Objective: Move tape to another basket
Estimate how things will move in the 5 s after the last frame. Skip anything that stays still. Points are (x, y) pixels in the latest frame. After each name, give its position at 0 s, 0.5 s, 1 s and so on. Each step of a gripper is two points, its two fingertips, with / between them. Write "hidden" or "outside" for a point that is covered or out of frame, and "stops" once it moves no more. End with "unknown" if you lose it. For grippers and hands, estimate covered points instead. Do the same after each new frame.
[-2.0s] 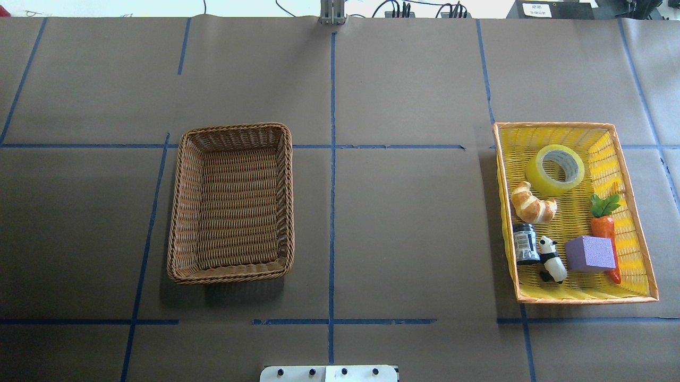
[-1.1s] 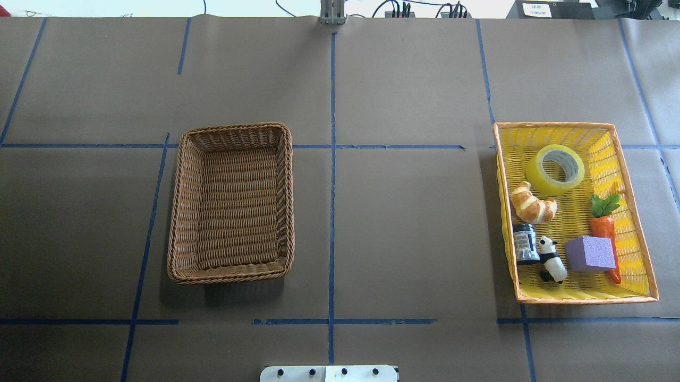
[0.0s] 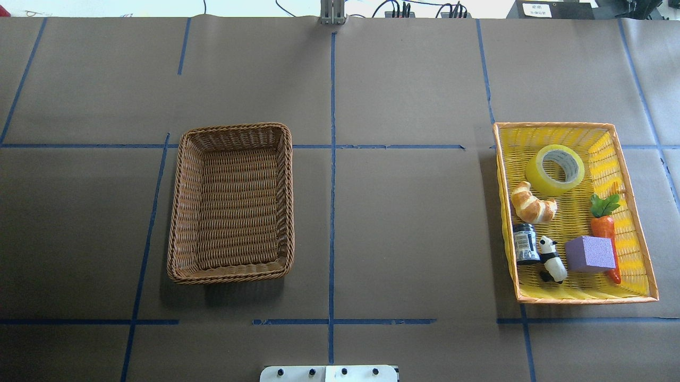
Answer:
yellow tape roll: (555, 170) (555, 170) (555, 170) (555, 170) (555, 170) (555, 170) (555, 170) (555, 170) (553, 167) (540, 149) (523, 127)
robot's right gripper: outside (675, 112)/outside (610, 133)/(650, 129) (575, 150)/(613, 147) (564, 163)/(600, 160) (555, 166)/(591, 162) (555, 169)/(591, 165) (555, 170)/(589, 167) (564, 170)/(572, 169) (560, 152)/(567, 152) (535, 135)/(542, 136)

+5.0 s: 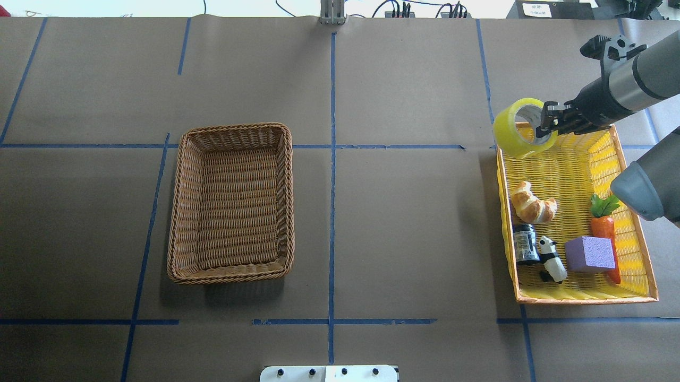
yellow tape roll: (525, 127) (490, 129) (448, 130) (412, 148) (393, 173) (373, 212) (353, 242) (337, 257) (329, 260) (322, 261) (316, 262)
robot's left gripper: outside outside (10, 140)/(42, 121) (84, 167)/(101, 134) (144, 171)/(145, 121) (227, 192)/(218, 129) (279, 230)/(273, 164) (300, 245)/(296, 178) (311, 255)/(307, 188) (315, 256)/(311, 190) (317, 255)/(313, 187)
robot's right gripper: (537, 135)/(544, 136) (497, 140)/(504, 143) (455, 146)/(461, 152) (414, 166)/(418, 173) (392, 193)/(394, 201) (369, 233)/(371, 241) (354, 262)/(356, 270) (335, 277)/(337, 284) (330, 278)/(332, 285) (317, 282)/(320, 290) (313, 282)/(315, 289)

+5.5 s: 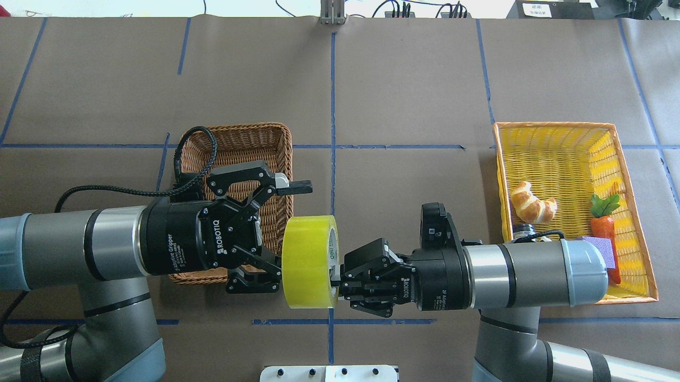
yellow tape roll: (310, 262) (311, 257) (316, 262) (291, 265) (254, 232) (246, 217) (238, 217) (235, 213) (231, 209) stops
robot's left gripper: (318, 257)/(314, 190) (321, 255)/(317, 195) (326, 227)/(326, 227) (309, 231)/(309, 230) (259, 197)/(259, 196) (267, 189)/(267, 189) (260, 199)/(260, 199) (259, 202)/(259, 202) (254, 204)/(254, 204) (248, 207)/(256, 206) (221, 198)/(263, 197)
robot's right gripper: (310, 280)/(313, 288) (311, 277)/(313, 285) (313, 262)/(319, 288) (320, 253)/(328, 292) (327, 245)/(337, 279) (351, 191)/(371, 218) (389, 159)/(420, 176) (426, 152)/(463, 158) (476, 138)/(514, 135) (505, 138)/(543, 133) (531, 137)/(568, 131)

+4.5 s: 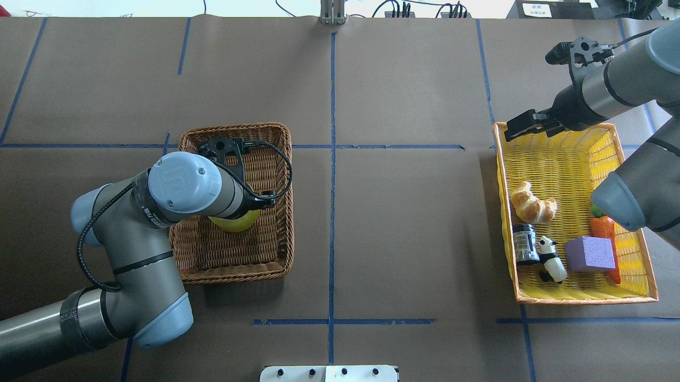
robot's left gripper: (246, 206)/(258, 206) (219, 196)/(261, 195) (143, 172)/(190, 175) (8, 148)/(55, 154) outside outside outside outside outside outside outside
robot's right gripper: (506, 138)/(544, 133) (535, 137)/(572, 131) (610, 135)/(647, 124) outside outside outside outside stops

